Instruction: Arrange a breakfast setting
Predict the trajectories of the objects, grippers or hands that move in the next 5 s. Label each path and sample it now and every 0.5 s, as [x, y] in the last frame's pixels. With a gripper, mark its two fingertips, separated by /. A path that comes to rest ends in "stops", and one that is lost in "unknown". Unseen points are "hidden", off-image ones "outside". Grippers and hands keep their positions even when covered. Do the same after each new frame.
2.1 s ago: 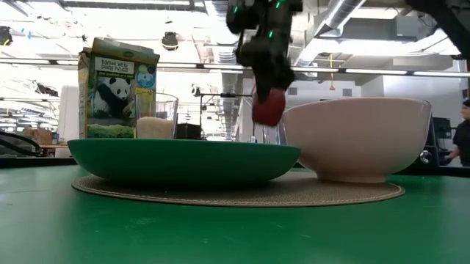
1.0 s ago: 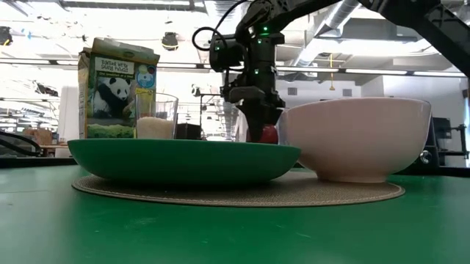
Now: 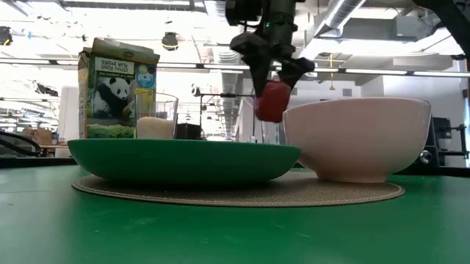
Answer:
red apple: [272, 101] [260, 136] [257, 145] stops
robot's right gripper: [259, 105]/[283, 112] [245, 151]/[272, 152] [239, 156]/[267, 158] [238, 156]/[268, 158] [242, 154]/[271, 155] [239, 104]/[266, 113] [267, 32]/[288, 48] [275, 49]/[293, 63] [284, 81]/[303, 92] [285, 88]/[303, 98] [274, 109]/[289, 117]

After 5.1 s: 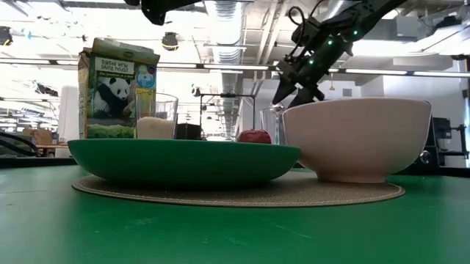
metal spoon: [278, 133] [276, 133] [275, 133] [274, 133] [273, 132] [271, 131] [268, 126] [266, 122] [266, 119] [270, 105] [280, 72]
robot's right gripper: [273, 109]/[288, 118] [271, 108]/[281, 116] [268, 116]/[278, 122] [264, 108]/[271, 115] [261, 110]/[268, 116] [256, 109]/[264, 113] [249, 105]/[256, 110] [249, 108]/[256, 110] [252, 110]/[255, 110] [257, 109]/[258, 109] [269, 76]/[271, 76]

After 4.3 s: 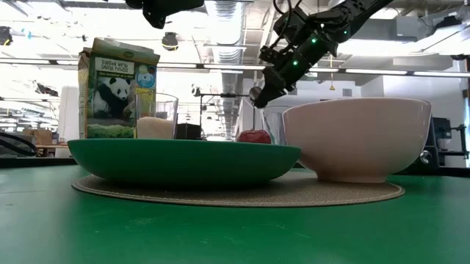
metal spoon: [267, 118] [276, 85] [285, 52] [277, 45] [265, 43] [252, 38] [235, 15] [233, 13] [232, 13] [232, 14] [227, 12]
robot's left gripper: [202, 2]/outside [202, 1]/outside [202, 2]/outside [203, 4]/outside [204, 0]/outside [196, 3]/outside [214, 19]/[233, 23] [227, 19]/[241, 24] [230, 20]/[236, 22] stops
robot's right gripper: [254, 110]/[255, 110] [263, 95]/[264, 95] [281, 44]/[282, 44] outside outside outside outside outside outside outside outside

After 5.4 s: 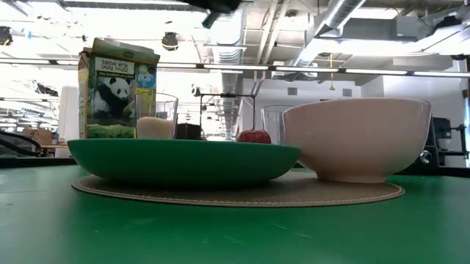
metal spoon: [220, 7] [176, 12] [88, 88] [68, 125] [58, 149] [50, 167] [52, 174] stops
robot's left gripper: [222, 11]/[227, 13] [184, 13]/[187, 11] [61, 91]/[63, 91] [17, 139]/[21, 140] [19, 156]/[27, 153] [33, 178]/[42, 175] [38, 180]/[62, 170] [38, 180]/[62, 168] [16, 150]/[35, 137] [124, 24]/outside outside

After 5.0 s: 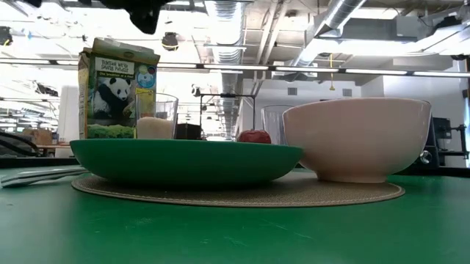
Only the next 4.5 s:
robot's left gripper: outside [180, 12]/[180, 12] [175, 26]/[175, 26] [134, 51]/[134, 51] [117, 59]/[117, 59] stops
robot's right gripper: outside outside [388, 23]/[385, 25] [390, 48]/[388, 50] [382, 70]/[380, 72] [383, 75]/[380, 79] stops

